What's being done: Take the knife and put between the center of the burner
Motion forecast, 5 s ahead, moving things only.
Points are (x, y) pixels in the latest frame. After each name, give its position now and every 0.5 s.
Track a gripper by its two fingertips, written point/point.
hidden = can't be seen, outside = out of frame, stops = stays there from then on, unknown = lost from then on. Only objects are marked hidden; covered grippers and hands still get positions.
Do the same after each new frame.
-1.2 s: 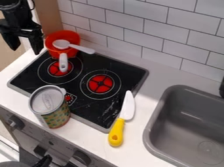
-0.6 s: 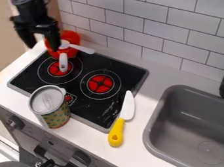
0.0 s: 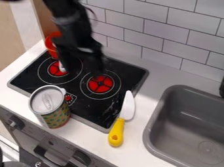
yellow-handled toy knife: (122, 119) (122, 119) (122, 119) (122, 119) (122, 119) (122, 111) (121, 103) (121, 95) (118, 82) (111, 77) (103, 74)
black robot gripper: (69, 73)/(98, 76) (92, 112)/(122, 116) (98, 131)/(129, 135) (99, 133)/(130, 133) (102, 136)/(133, 135) (104, 127)/(130, 127) (105, 119)/(127, 119) (106, 110)/(124, 111) (103, 95)/(120, 98) (95, 86)/(109, 91) (86, 80)/(98, 87)

